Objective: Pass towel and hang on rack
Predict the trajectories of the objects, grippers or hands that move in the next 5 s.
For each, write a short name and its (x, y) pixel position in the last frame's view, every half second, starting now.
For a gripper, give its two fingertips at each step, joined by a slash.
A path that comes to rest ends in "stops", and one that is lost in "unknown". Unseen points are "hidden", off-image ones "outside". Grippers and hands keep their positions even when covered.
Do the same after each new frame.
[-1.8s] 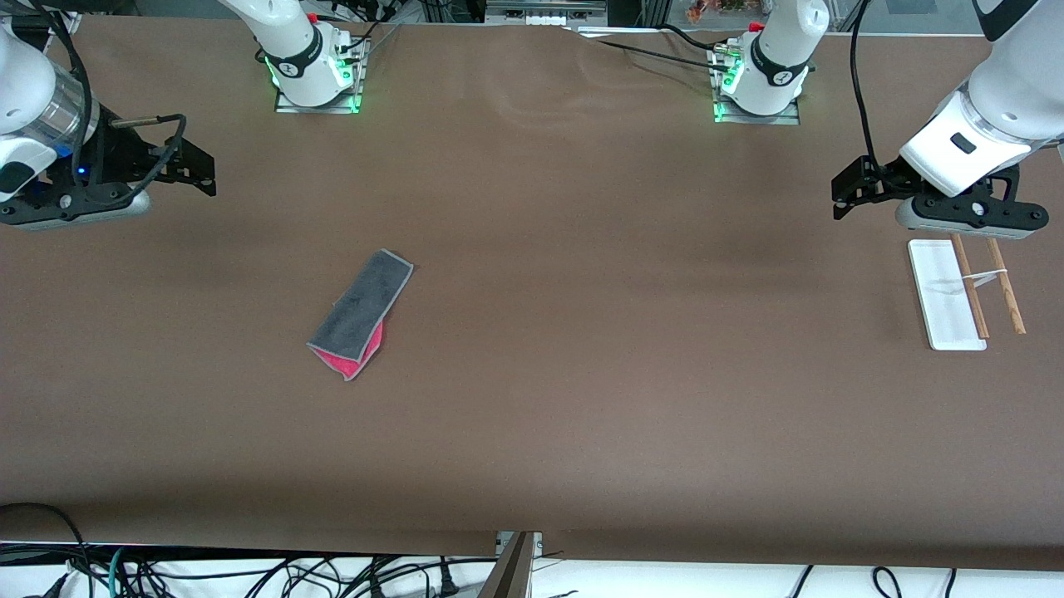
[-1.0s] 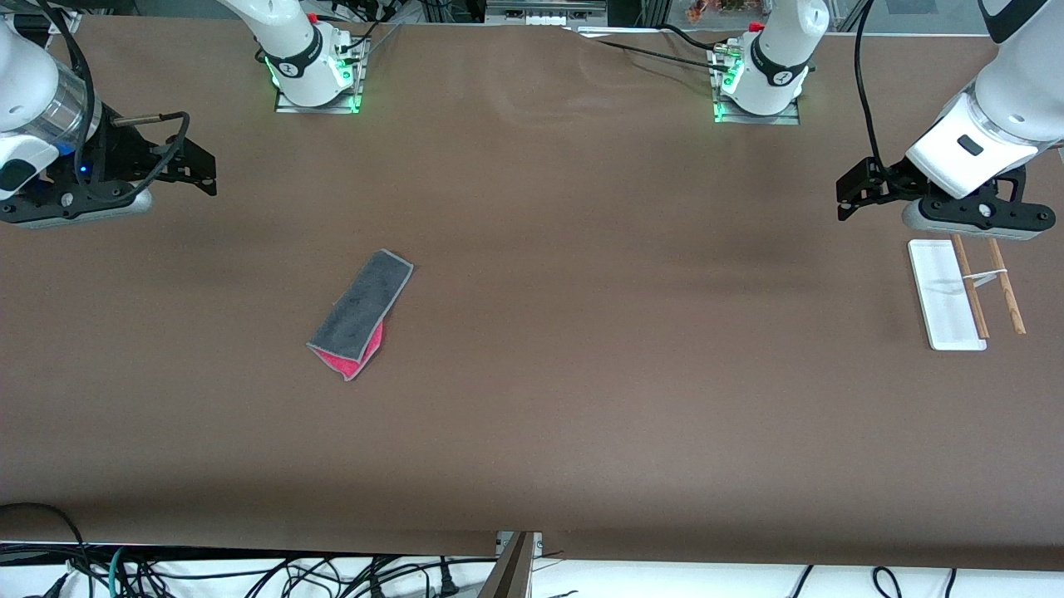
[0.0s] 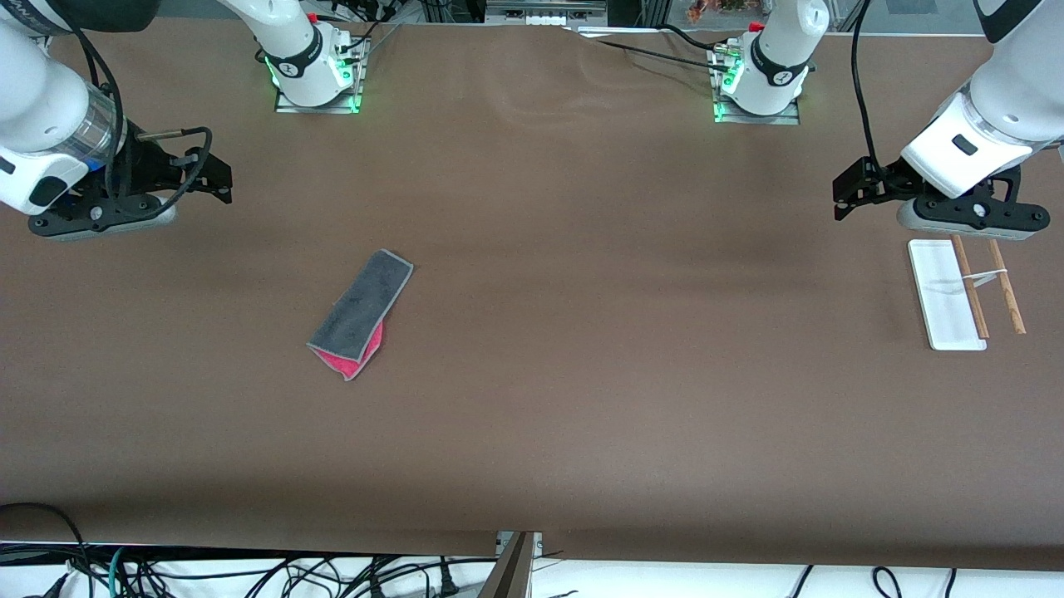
robot's right gripper: (157, 208)/(223, 197) (164, 209)/(229, 199) (163, 209)/(228, 199) (188, 217)/(250, 208) (308, 249)/(359, 250) (394, 265)/(437, 266) (388, 270)/(431, 269) (384, 268)/(425, 266) (387, 270)/(421, 268) (393, 270)/(419, 269) (402, 271)/(409, 270)

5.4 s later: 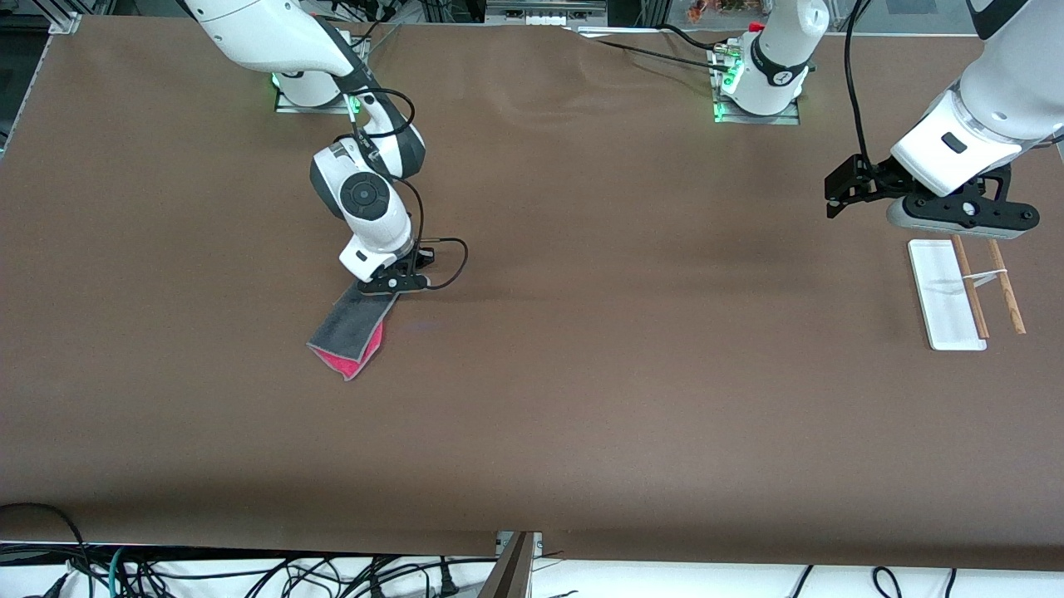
grey and pink towel: (361, 314) (359, 320) (391, 311) (449, 251) (505, 231) (561, 214) (587, 208) stops
robot's left gripper: (831, 211)/(898, 220) (831, 211)/(898, 220) (831, 211)/(898, 220) (815, 199)/(880, 209) (766, 199)/(818, 221) (687, 203)/(713, 244) (644, 196)/(658, 243) (615, 197)/(628, 246) (617, 196)/(624, 247) (616, 223)/(618, 276) (601, 248)/(598, 302)
robot's right gripper: (405, 271)/(406, 271) (397, 275)/(398, 275) (386, 260)/(387, 260) (420, 216)/(421, 216) (483, 188)/(484, 188) (562, 165)/(562, 166) (589, 162)/(590, 162) stops

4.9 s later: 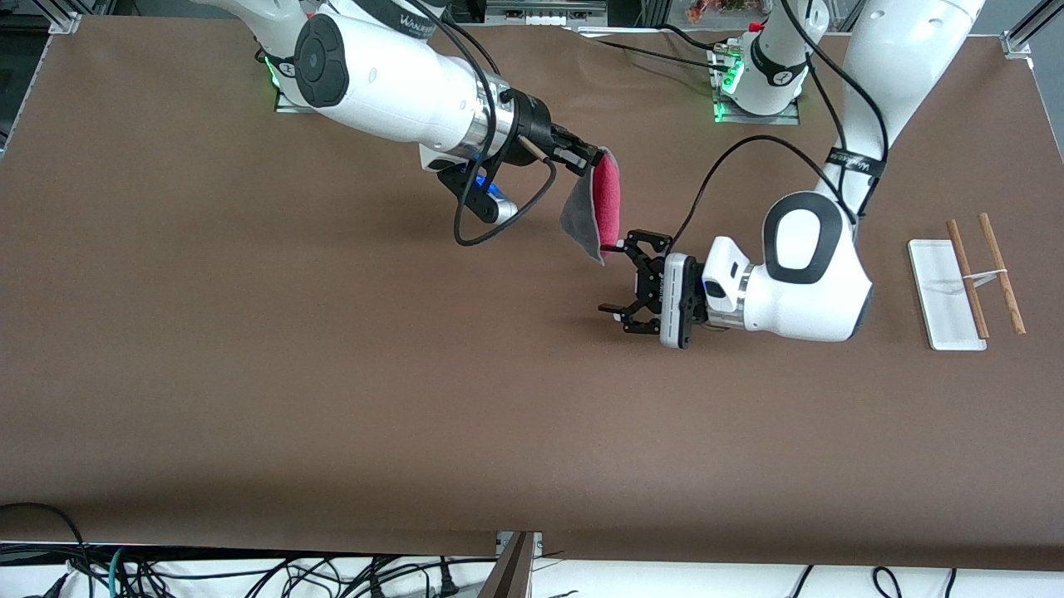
grey and pink towel: (592, 204) (585, 201) (586, 202) (589, 202) (592, 209) (594, 218) (587, 250) (632, 285) (755, 283) (883, 270) (979, 262)
robot's left gripper: (603, 248)/(601, 302) (589, 222)/(578, 275) (608, 219)/(591, 270) (617, 217)/(598, 267) (595, 223)/(586, 246) (584, 233)/(584, 234) (592, 241)/(592, 242) (649, 250)/(649, 251) (825, 261)/(825, 262) (978, 248)/(978, 249) outside
robot's right gripper: (594, 157)/(595, 157) (594, 157)/(595, 157) (595, 156)/(595, 157) (595, 156)/(595, 157) (595, 156)/(595, 157) (595, 156)/(595, 157) (578, 151)/(603, 169) (498, 173)/(540, 203) (352, 176)/(408, 183) (212, 188)/(275, 183) (156, 201)/(222, 198)

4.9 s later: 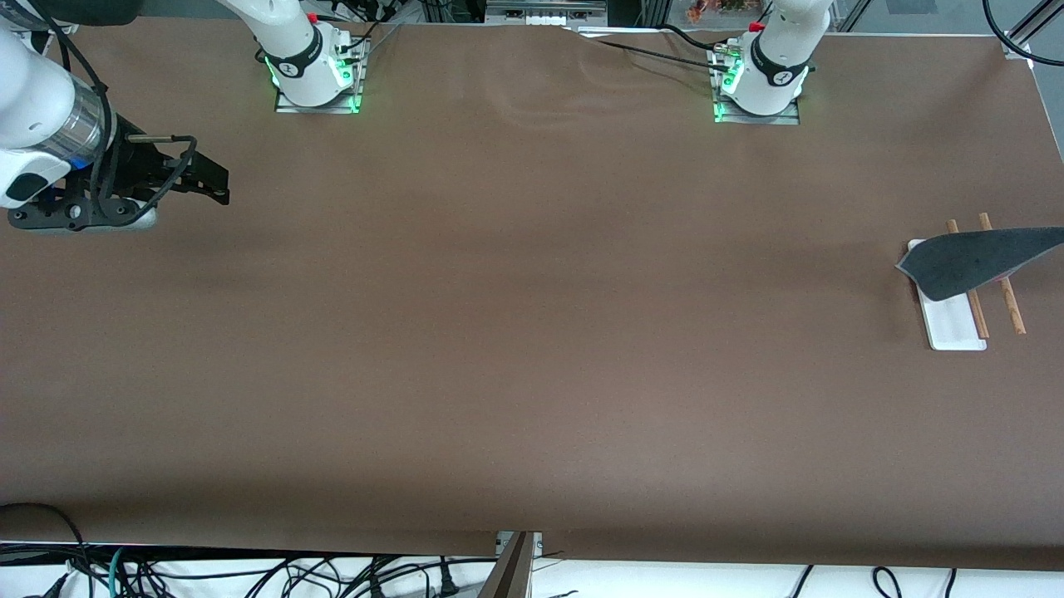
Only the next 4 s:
robot's left gripper: outside outside outside outside outside outside (1027, 319)/outside (978, 273)/(1036, 283) (873, 216)/(936, 222)

